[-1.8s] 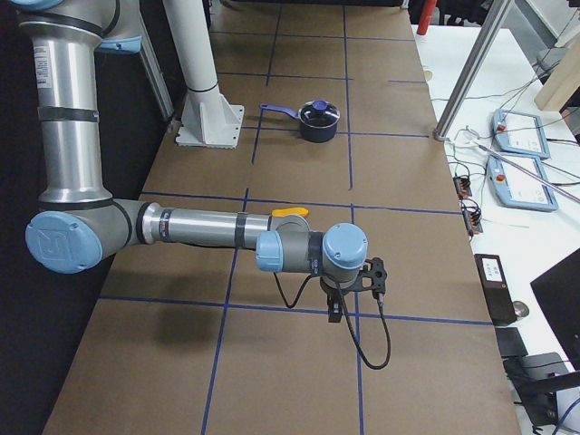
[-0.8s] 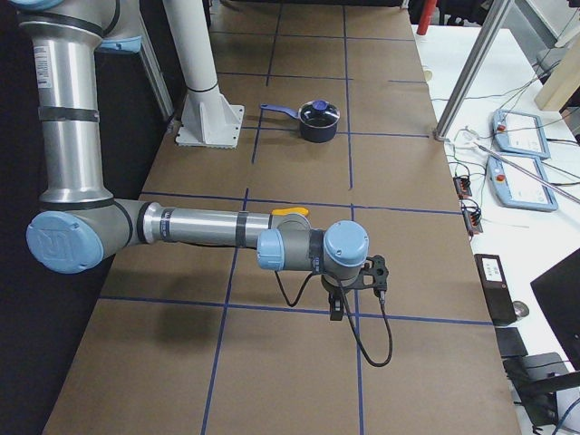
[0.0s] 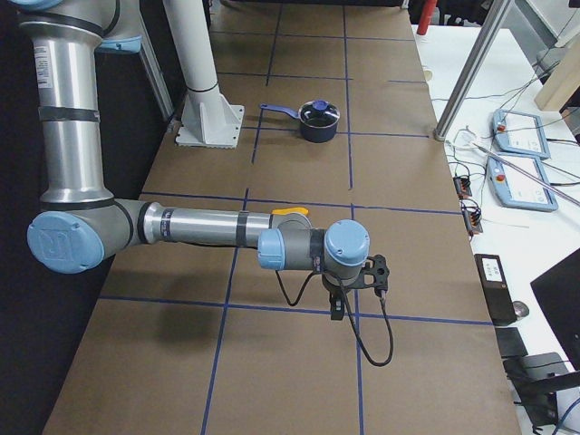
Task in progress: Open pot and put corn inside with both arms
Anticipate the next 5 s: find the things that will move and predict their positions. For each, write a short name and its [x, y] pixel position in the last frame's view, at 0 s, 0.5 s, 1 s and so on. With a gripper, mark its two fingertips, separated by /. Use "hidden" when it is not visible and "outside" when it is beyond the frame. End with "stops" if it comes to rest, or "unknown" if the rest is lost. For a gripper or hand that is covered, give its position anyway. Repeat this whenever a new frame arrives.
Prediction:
robot's left gripper: outside outside [318, 18]/[318, 25] [314, 43]/[313, 53] [317, 68]/[316, 79] [322, 86]/[321, 98] [322, 93]/[321, 105] [318, 97]/[317, 109] [318, 100]/[317, 112] stops

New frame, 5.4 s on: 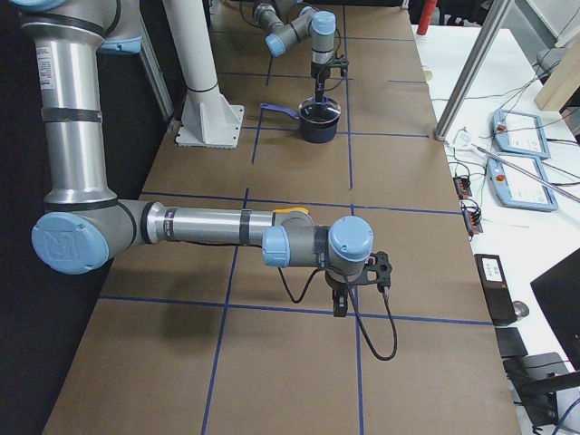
glass pot lid with blue knob: [320, 108] [322, 92] [323, 80] [322, 76] [320, 78] [317, 84] [315, 91] stops
robot's left gripper: [319, 99]/[318, 108] [319, 85]/[318, 93] [323, 67]/[322, 75] [321, 64]/[320, 72] [319, 69]/[318, 76] [314, 76]/[313, 83] [312, 82]/[312, 89] [313, 84]/[312, 91] [314, 80]/[312, 90] [315, 77]/[314, 87] [317, 68]/[316, 78]
robot's right gripper: [337, 276]/[338, 308] [337, 275]/[338, 308] [339, 271]/[341, 303] [343, 267]/[344, 300] [346, 242]/[345, 272] [343, 218]/[341, 245] [339, 207]/[336, 233] [335, 205]/[332, 230] [332, 204]/[330, 229] [326, 200]/[323, 223] [309, 198]/[307, 220]

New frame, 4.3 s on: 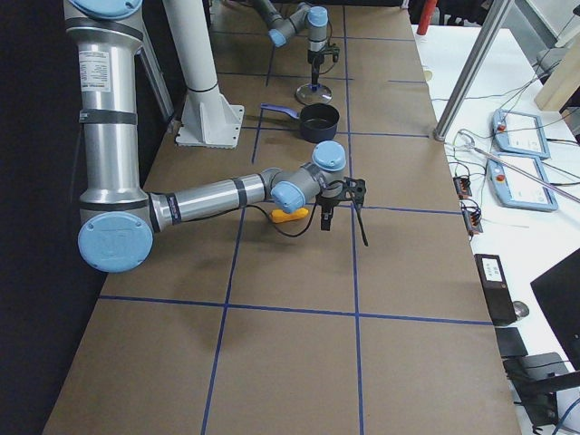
yellow corn cob: [290, 215] [290, 215] [290, 215] [290, 215] [290, 215] [291, 213] [292, 208] [295, 186] [303, 157] [311, 128] [316, 112]
robot's left gripper: [315, 78]/[313, 88] [316, 73]/[315, 83] [319, 62]/[319, 72] [320, 59]/[320, 68] [321, 56]/[322, 66] [325, 51]/[326, 60] [331, 37]/[333, 46] [340, 14]/[339, 23] outside/[340, 7] outside outside
robot's right gripper: [329, 204]/[326, 227] [317, 196]/[315, 218] [300, 202]/[300, 224] [294, 204]/[294, 224] [289, 206]/[290, 225] [288, 211]/[289, 223] [289, 207]/[289, 216] [295, 184]/[295, 192] [310, 149]/[310, 157] [314, 121]/[313, 128] [315, 110]/[313, 116]

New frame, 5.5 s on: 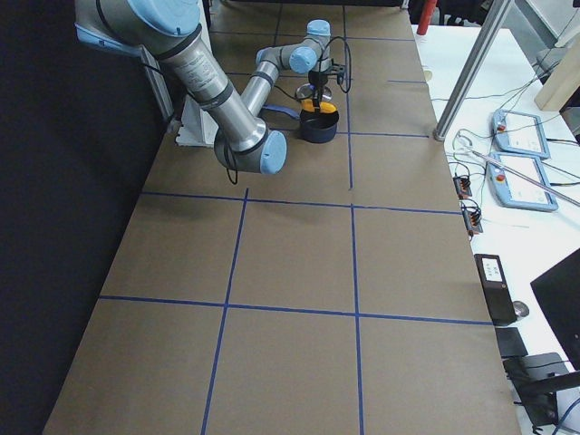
yellow corn cob: [319, 106] [319, 114] [319, 121] stops
robot's right gripper: [319, 107]/[317, 112] [320, 104]/[318, 112] [325, 95]/[322, 109] [335, 107]/[333, 124] [342, 138]/[344, 159] [344, 179]/[348, 203] [338, 232]/[343, 262] [314, 271]/[316, 304] [310, 282]/[312, 315] [315, 286]/[314, 319] [309, 300]/[311, 334]

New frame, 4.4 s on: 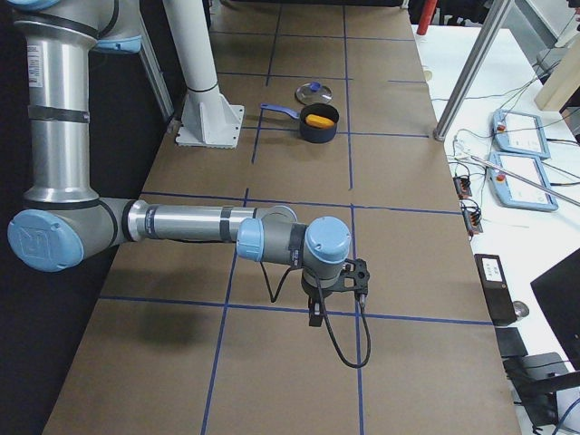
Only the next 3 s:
robot's right gripper: [314, 285]/[313, 319] [310, 298]/[310, 332] [311, 299]/[314, 333] [309, 289]/[308, 323] stops

